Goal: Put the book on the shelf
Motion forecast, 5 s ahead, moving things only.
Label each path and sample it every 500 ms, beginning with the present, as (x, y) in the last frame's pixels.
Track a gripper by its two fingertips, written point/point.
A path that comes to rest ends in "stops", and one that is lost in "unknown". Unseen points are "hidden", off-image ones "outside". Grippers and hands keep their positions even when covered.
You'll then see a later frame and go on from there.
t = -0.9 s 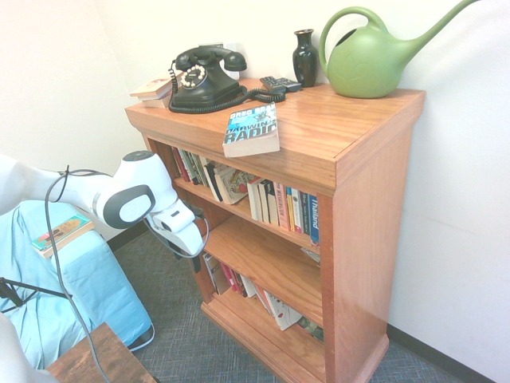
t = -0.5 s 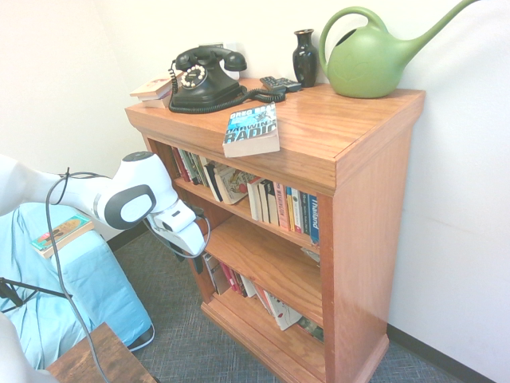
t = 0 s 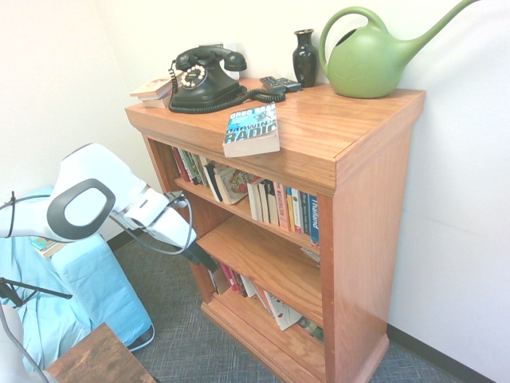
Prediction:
blue Darwin's Radio paperback book: (252, 129) (252, 129) (252, 129) (252, 129) (252, 129) (252, 129) (252, 129) (253, 130) (254, 130) (246, 130) (201, 149)
gripper: (214, 262)/(200, 257) (231, 227)/(221, 238) (243, 165)/(237, 194) (238, 135)/(236, 172) (244, 126)/(241, 164) (264, 128)/(258, 165) (273, 124)/(267, 160) (274, 124)/(268, 161) (275, 134)/(272, 152) (269, 138)/(267, 146) (219, 139)/(217, 146)

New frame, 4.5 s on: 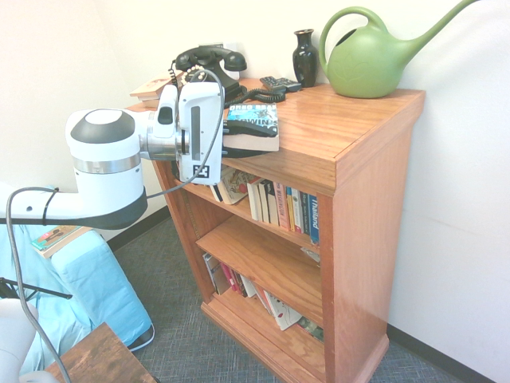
blue Darwin's Radio paperback book: (251, 128) (205, 147) (159, 167) (154, 185) (178, 199) (199, 203) (208, 201) (222, 197) (230, 191) (234, 188) (235, 187)
gripper: (270, 138)/(269, 146) (229, 136)/(227, 143) (151, 193)/(148, 196) (145, 224)/(141, 224) (181, 232)/(177, 231) (202, 236)/(197, 235) (208, 231)/(204, 230) (221, 222)/(217, 221) (229, 211)/(225, 210) (232, 209)/(228, 208) (233, 204)/(229, 204)

